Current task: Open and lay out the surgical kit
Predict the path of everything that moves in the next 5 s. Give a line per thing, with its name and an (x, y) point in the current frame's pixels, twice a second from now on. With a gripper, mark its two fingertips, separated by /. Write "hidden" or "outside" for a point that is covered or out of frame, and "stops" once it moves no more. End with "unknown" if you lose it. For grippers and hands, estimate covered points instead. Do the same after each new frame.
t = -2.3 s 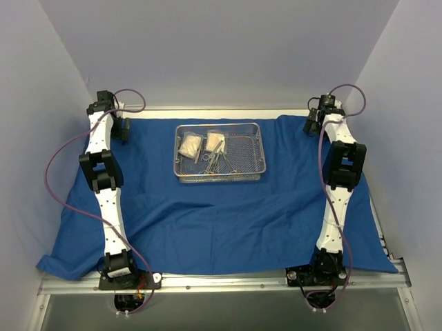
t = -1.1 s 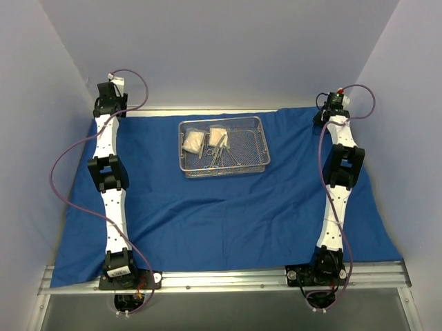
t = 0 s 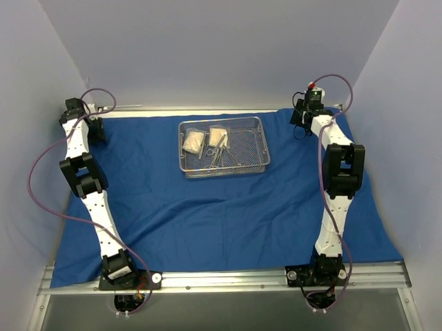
left gripper: (95, 144)/(105, 143) (97, 143)/(102, 142) (103, 133)/(107, 132) (104, 128)/(108, 127) (104, 126)/(108, 125) (104, 124)/(109, 123) (103, 119)/(112, 118) (108, 118)/(120, 118) (118, 133)/(131, 132) (116, 138)/(133, 136) (111, 151)/(129, 149)
right gripper: (291, 123)/(302, 128) (292, 123)/(303, 126) (289, 121)/(300, 124) (298, 118)/(307, 122) (322, 121)/(327, 125) (321, 119)/(326, 123) (320, 128)/(327, 132) (323, 141)/(332, 146) (329, 143)/(338, 147) (333, 162)/(341, 167) (349, 186)/(357, 193)

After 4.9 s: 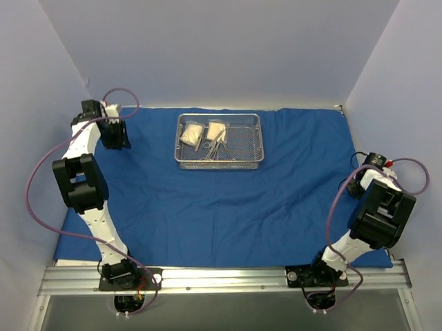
left gripper: (112, 149)/(130, 148) (108, 156)/(126, 154) (106, 159)/(125, 157) (107, 158)/(125, 157) (107, 158)/(126, 157) (107, 156)/(126, 154) (127, 147)/(141, 146) (147, 139)/(156, 139) (160, 132)/(166, 133) (160, 129)/(165, 130) (158, 128)/(166, 128)
right gripper: (348, 191)/(355, 197) (353, 173)/(361, 179) (347, 159)/(356, 165) (345, 160)/(353, 165) (347, 163)/(354, 168) (318, 154)/(331, 160) (303, 143)/(314, 148) (290, 132)/(297, 136) (281, 123)/(285, 126) (279, 119)/(284, 122) (287, 131)/(294, 136)

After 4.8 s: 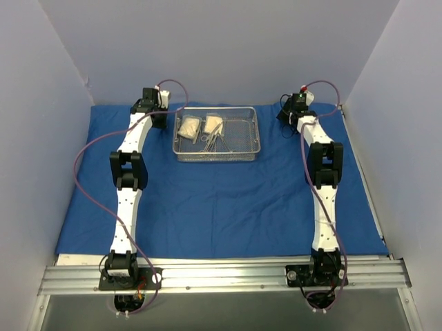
left gripper: (160, 128)/(165, 128) (155, 128)/(166, 129) (153, 128)/(168, 130) (137, 138)/(154, 141) (121, 159)/(140, 162) (114, 187)/(131, 189) (115, 168)/(133, 170) (124, 142)/(143, 144) stops
right gripper: (278, 118)/(284, 123) (306, 158)/(315, 165) (332, 179)/(339, 186) (326, 184)/(335, 193) (326, 194)/(336, 203) (342, 202)/(350, 208) (314, 163)/(324, 169) (246, 132)/(261, 134) (244, 134)/(256, 136) (250, 133)/(261, 134) (260, 137)/(266, 138)

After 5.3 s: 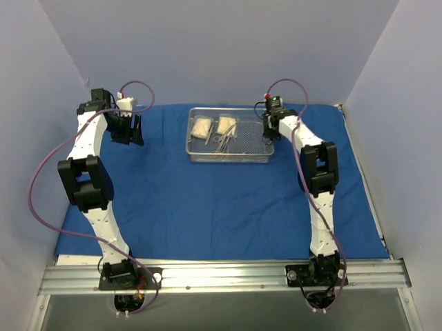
wire mesh instrument tray: (230, 134) (273, 133) (275, 128) (291, 128) stops
steel ring-handled forceps: (224, 141) (268, 139) (271, 135) (286, 135) stops
steel surgical scissors: (238, 145) (281, 143) (285, 139) (299, 139) stops
left gripper: (125, 143)/(143, 146) (124, 143)/(142, 144) (124, 145)/(142, 147) (124, 147)/(142, 149) (125, 147)/(143, 149) (125, 153)/(143, 156) (127, 165)/(145, 168) (125, 171)/(143, 174) (139, 144)/(155, 148) (157, 125)/(173, 129) (163, 123)/(178, 127)
right gripper: (267, 139)/(272, 139) (309, 139)/(315, 140) (308, 128)/(314, 129) (322, 130)/(328, 130) (316, 125)/(344, 122) (298, 128)/(320, 125) (292, 139)/(305, 139) (289, 134)/(301, 135) (287, 123)/(296, 125) (285, 125)/(293, 128) (286, 132)/(294, 135)

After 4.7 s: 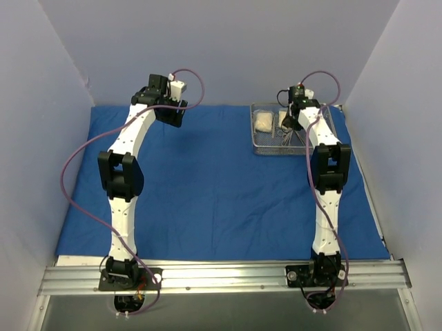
steel ring-handled forceps: (289, 135) (289, 135) (289, 135) (292, 134) (294, 133) (288, 120) (257, 176) (252, 189) stops
steel surgical scissors: (302, 139) (303, 139) (306, 139) (309, 138) stops
left gripper: (165, 123)/(180, 127) (162, 123)/(177, 126) (159, 123)/(175, 126) (159, 123)/(174, 126) (158, 123)/(173, 126) (154, 117)/(169, 121) (145, 121)/(161, 123) (136, 121)/(152, 122) (135, 122)/(151, 123) (135, 121)/(151, 122) (136, 118)/(152, 120)
right gripper: (285, 126)/(293, 130) (287, 135)/(294, 138) (289, 140)/(296, 142) (291, 137)/(296, 138) (292, 133)/(296, 134) (286, 120)/(290, 121) (255, 178)/(259, 178) (250, 192)/(254, 192) (248, 191)/(256, 191) (256, 154)/(266, 155) (292, 142)/(300, 144)

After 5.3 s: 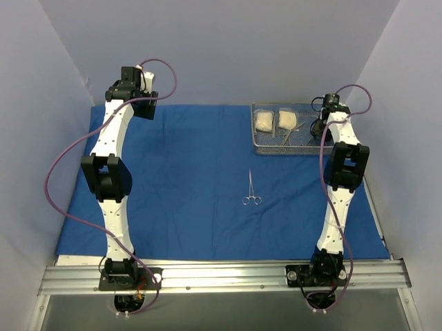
steel surgical scissors: (312, 138) (312, 138) (312, 138) (312, 134) (304, 126) (272, 141) (265, 187) stops
right gripper: (314, 135)/(321, 137) (305, 134)/(313, 137) (307, 140)/(313, 142) (308, 133)/(312, 135) (301, 125)/(306, 126) (270, 140)/(274, 140) (265, 187)/(270, 186) (264, 183)/(271, 182) (262, 181)/(272, 180) (262, 181)/(272, 179) (264, 184)/(271, 183)

